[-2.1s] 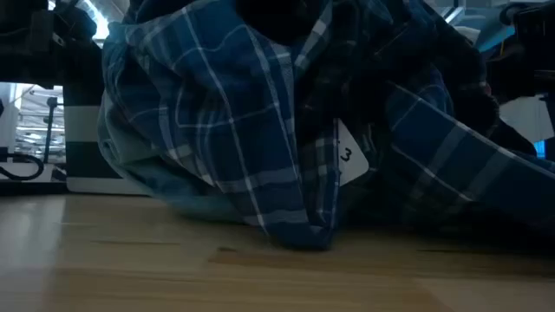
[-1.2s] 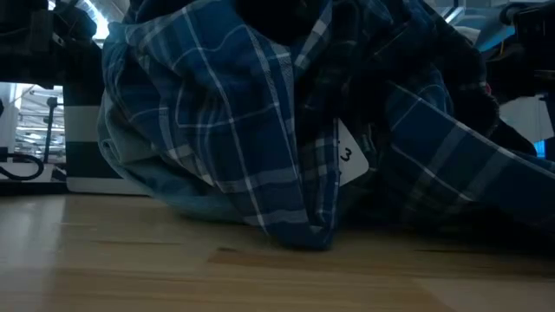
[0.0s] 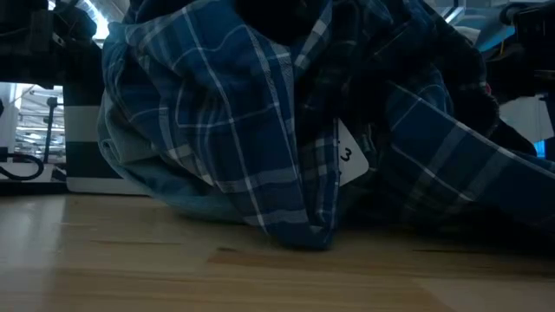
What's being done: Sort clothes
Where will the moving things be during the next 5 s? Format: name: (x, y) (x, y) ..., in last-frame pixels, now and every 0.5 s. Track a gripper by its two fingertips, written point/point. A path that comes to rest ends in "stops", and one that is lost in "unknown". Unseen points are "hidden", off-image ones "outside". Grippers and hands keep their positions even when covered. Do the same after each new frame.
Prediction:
robot's left gripper: (148, 78)/(148, 78) (148, 78)/(148, 78) (148, 78)/(148, 78) (148, 78)/(148, 78) (148, 74)/(148, 74) outside outside outside outside (310, 24)/(304, 6) (307, 56)/(295, 50)

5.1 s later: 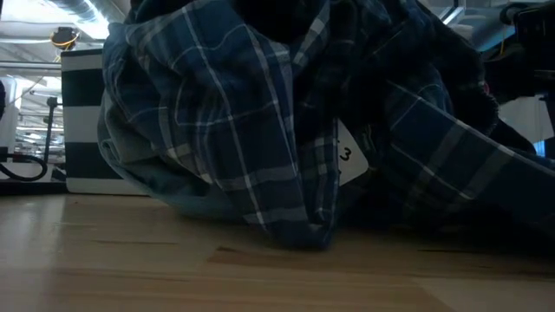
robot's left gripper: (304, 60)/(296, 57) outside outside outside (204, 35)/(205, 36) (202, 42)/(208, 45) (228, 25)/(228, 18) outside (277, 24)/(268, 11) (344, 54)/(341, 46) (369, 71)/(368, 71)

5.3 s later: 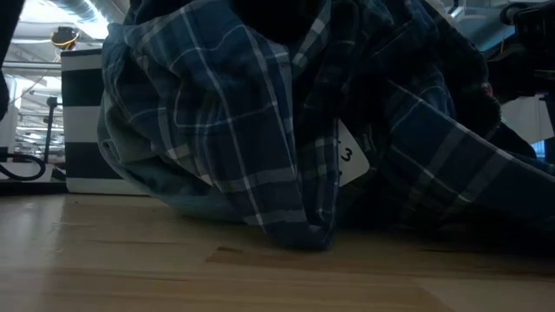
robot's left gripper: (364, 50)/(364, 50) outside (228, 4)/(228, 4) (218, 56)/(223, 56) (234, 37)/(238, 28) (268, 23)/(267, 7) (300, 61)/(301, 49) (314, 98)/(315, 90) (327, 78)/(325, 75) (330, 41)/(330, 41) outside

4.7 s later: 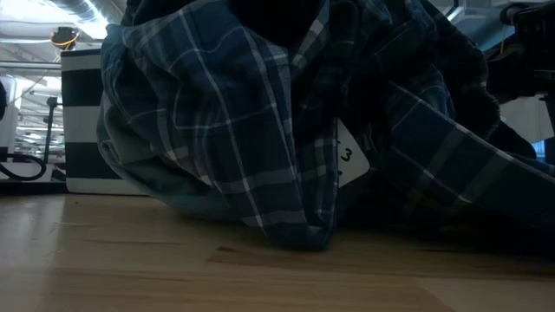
robot's left gripper: (323, 2)/(323, 2) outside outside (180, 0)/(181, 1) (182, 47)/(183, 47) (175, 47)/(182, 47) (223, 12)/(225, 0) (279, 13)/(279, 0) (350, 40)/(352, 26) (390, 41)/(392, 22) (396, 101)/(402, 95)

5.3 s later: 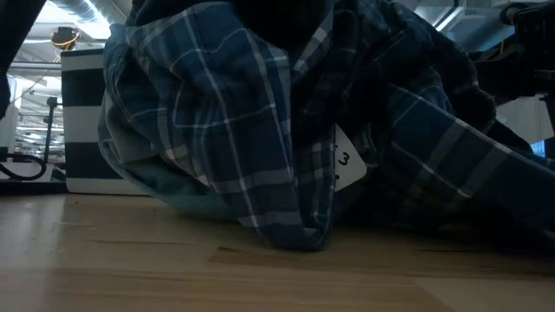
robot's left gripper: (387, 110)/(393, 110) (387, 108)/(388, 110) (387, 62)/(388, 62) outside outside outside outside (189, 25)/(190, 26) (184, 76)/(186, 78) (186, 92)/(191, 95) (182, 74)/(187, 72)

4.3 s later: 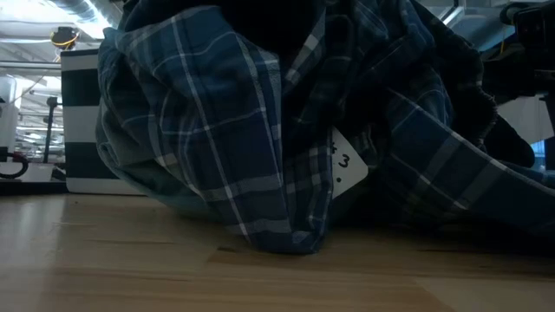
blue plaid shirt: (314, 128) (314, 128) (314, 128) (314, 128) (314, 128) (314, 128) (314, 128) (314, 128) (287, 149) (254, 170) (244, 173)
light blue jeans: (238, 154) (238, 154) (238, 154) (238, 154) (238, 154) (238, 154) (238, 154) (238, 154) (261, 169) (265, 177) (258, 180)
black garment: (328, 63) (328, 63) (328, 63) (328, 63) (328, 63) (328, 63) (328, 63) (328, 63) (277, 79) (223, 96) (202, 98)
robot's left gripper: (186, 90)/(190, 94) (178, 81)/(183, 82) (191, 69)/(194, 65) (234, 29)/(235, 19) (267, 22)/(262, 10) (289, 37)/(282, 26) (315, 48)/(306, 39) (325, 68)/(315, 60) (253, 120)/(235, 108) (128, 168)/(104, 169) (83, 139)/(58, 140)

